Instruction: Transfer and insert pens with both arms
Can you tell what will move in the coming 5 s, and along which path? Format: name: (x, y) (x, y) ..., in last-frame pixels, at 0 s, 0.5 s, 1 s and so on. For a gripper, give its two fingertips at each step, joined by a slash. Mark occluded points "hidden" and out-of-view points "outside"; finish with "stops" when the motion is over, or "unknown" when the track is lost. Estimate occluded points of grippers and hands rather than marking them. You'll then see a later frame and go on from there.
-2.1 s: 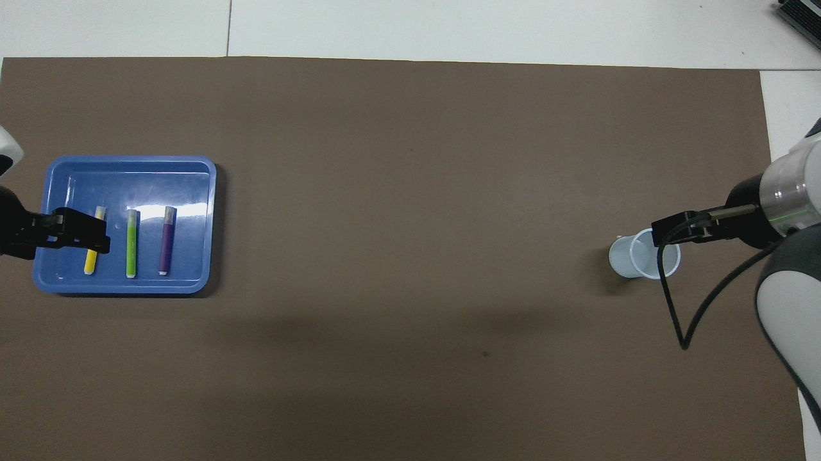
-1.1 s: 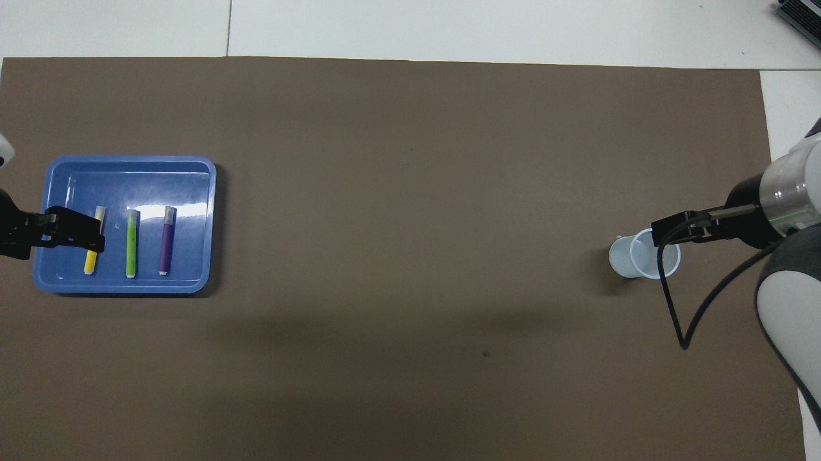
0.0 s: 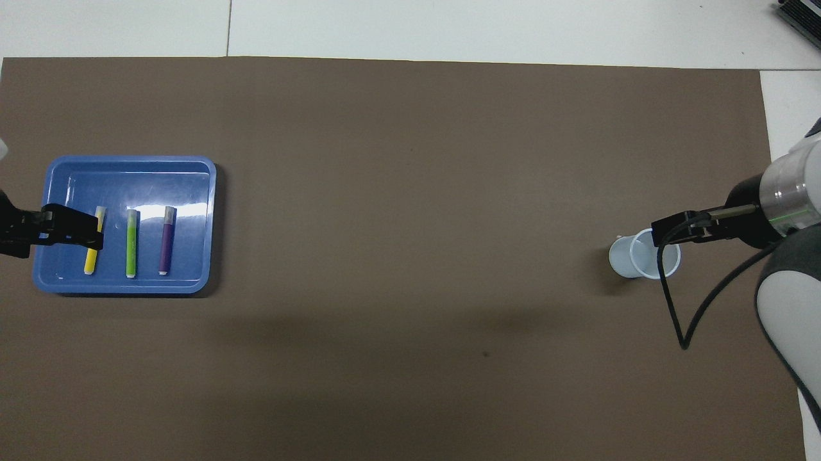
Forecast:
robot's left gripper: (96, 241)/(26, 249) (93, 236)/(26, 246) (114, 242)/(53, 252) (133, 239)/(76, 249) (151, 227)/(99, 235) (165, 222)/(117, 229) (177, 221)/(132, 228) (182, 229)/(145, 235) (168, 229)/(159, 231) (167, 229)/(159, 230) (173, 221)/(165, 224)
robot's right gripper: (725, 232)/(658, 238) (725, 232)/(658, 238) (725, 232)/(658, 238) (725, 232)/(658, 238) (725, 232)/(658, 238) (725, 232)/(658, 238) (725, 232)/(658, 238) (725, 232)/(658, 238) (727, 231)/(660, 238) (751, 232)/(681, 237) (707, 244)/(645, 256)

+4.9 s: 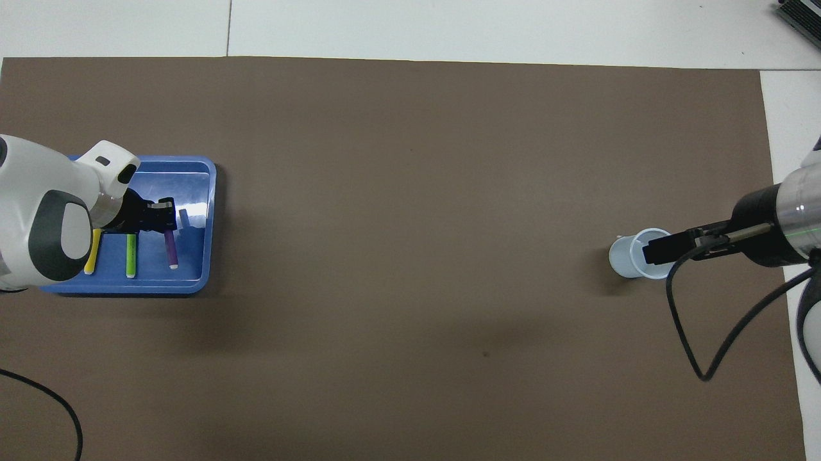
purple pen: (169, 234) (202, 226) (248, 224) (279, 238) (290, 257) (295, 262) (298, 257) stops
robot's left gripper: (172, 224)/(164, 226) (198, 210)/(191, 215) (247, 209)/(241, 216) (278, 223)/(274, 233) (284, 248)/(282, 258) (288, 251)/(287, 262) (292, 248)/(291, 259) stops
robot's right gripper: (711, 243)/(649, 255) (669, 231)/(609, 251) (601, 228)/(544, 247) (526, 267)/(469, 256) (408, 316)/(351, 287) (365, 308)/(320, 274) (344, 301)/(298, 274) (353, 265)/(318, 243) (331, 270)/(298, 247) (324, 266)/(302, 251) (316, 261)/(307, 255)

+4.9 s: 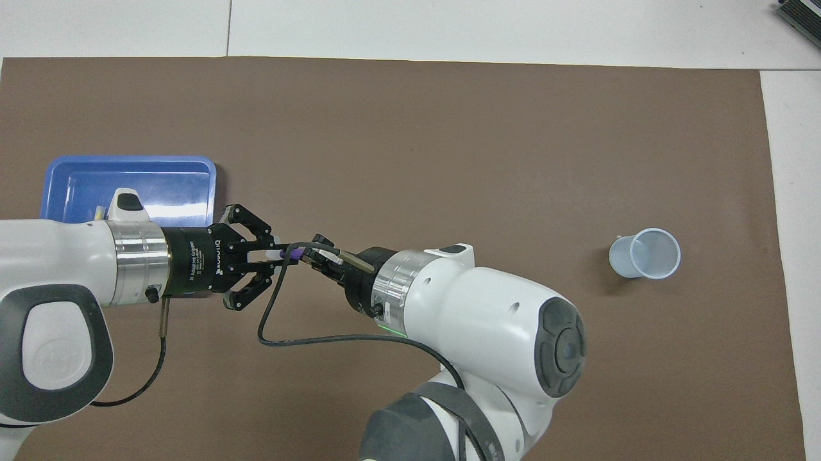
purple pen: (298, 255) (299, 251) (341, 258) (406, 269) (528, 255) (623, 242) (644, 235) (644, 237) (655, 247) stops
robot's left gripper: (292, 246)/(293, 257) (294, 242)/(294, 255) (291, 225)/(293, 269) (285, 229)/(283, 270) (224, 270)/(201, 295) (153, 283)/(121, 290) (127, 269)/(95, 273) (124, 254)/(93, 257) (133, 243)/(108, 245) (142, 241)/(114, 243) (145, 239)/(121, 241)
robot's right gripper: (316, 261)/(307, 255) (318, 258)/(309, 252) (325, 255)/(315, 250) (405, 269)/(395, 270) (522, 252)/(513, 257) (635, 229)/(629, 238) (657, 218)/(651, 227) (652, 222)/(646, 231) (670, 241)/(664, 249) (677, 233)/(660, 259) (687, 222)/(656, 266)

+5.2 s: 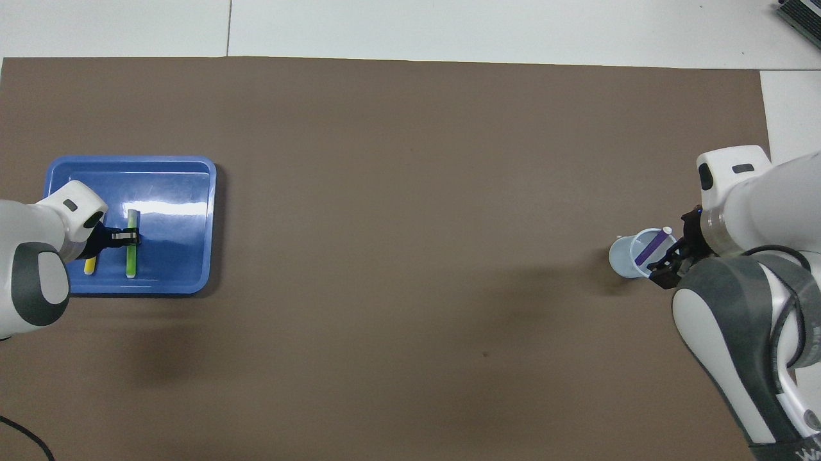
green pen: (132, 243) (133, 243) (140, 229) (176, 222) (212, 217) (242, 218) (278, 227) (286, 241) (283, 247) stops
robot's left gripper: (137, 238)/(126, 238) (137, 237)/(129, 238) (145, 221)/(137, 223) (177, 214)/(170, 220) (209, 201)/(206, 210) (244, 207)/(243, 217) (277, 221)/(279, 232) (285, 234)/(288, 244) stops
robot's right gripper: (687, 222)/(655, 267) (679, 223)/(648, 268) (630, 231)/(594, 269) (566, 250)/(523, 268) (490, 276)/(442, 278) (409, 283)/(356, 270) (336, 276)/(284, 253) (331, 249)/(285, 225) (321, 241)/(280, 219) (309, 246)/(271, 227) (299, 244)/(277, 233)

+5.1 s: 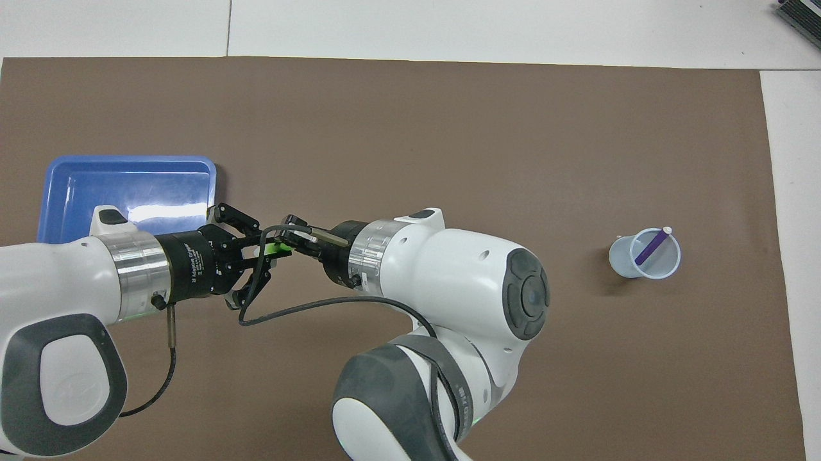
green pen: (278, 247) (280, 248) (297, 251) (394, 258) (486, 259) hidden hidden hidden hidden hidden hidden
robot's left gripper: (283, 238)/(285, 249) (280, 237)/(283, 248) (274, 221)/(283, 260) (263, 226)/(264, 265) (189, 265)/(169, 293) (111, 287)/(84, 297) (87, 274)/(59, 277) (92, 253)/(65, 253) (95, 232)/(65, 232) (100, 227)/(76, 227) (101, 225)/(87, 224)
robot's right gripper: (298, 243)/(279, 234) (295, 241)/(285, 236) (300, 248)/(289, 244) (395, 252)/(384, 253) (521, 239)/(512, 246) (614, 217)/(609, 226) (647, 225)/(643, 234) (644, 234)/(639, 244) (652, 216)/(632, 255) (609, 218)/(575, 254) (524, 244)/(478, 260)

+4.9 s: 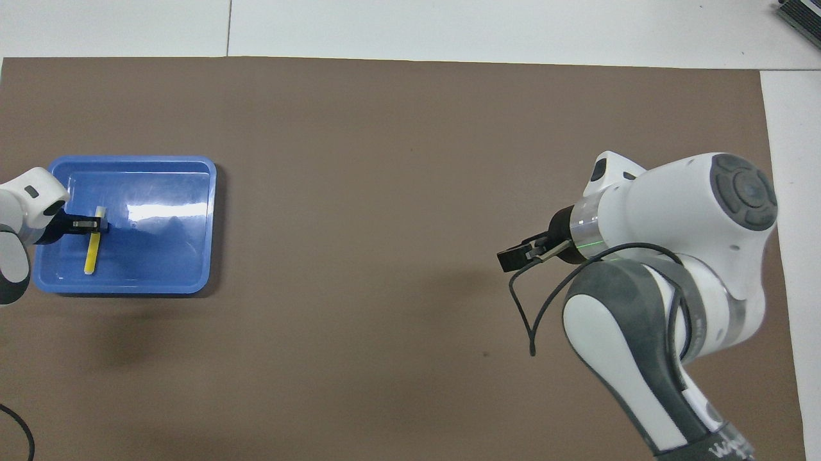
yellow pen: (95, 241) (106, 235) (126, 227) (165, 218) (204, 210) (243, 213) (254, 224) (258, 233) stops
robot's left gripper: (104, 226)/(80, 226) (99, 225)/(91, 225) (120, 214)/(112, 216) (163, 201)/(156, 207) (197, 199)/(194, 208) (235, 204)/(234, 215) (246, 220)/(247, 231) (251, 228)/(252, 239) (250, 228)/(251, 239) stops
robot's right gripper: (550, 237)/(506, 258) (476, 253)/(428, 252) (417, 255)/(372, 236) (385, 269)/(340, 250) (383, 267)/(338, 247) (315, 260)/(263, 238) (301, 230)/(258, 208) (289, 224)/(253, 204) (282, 230)/(249, 214) (272, 224)/(263, 220) (272, 224)/(263, 219)

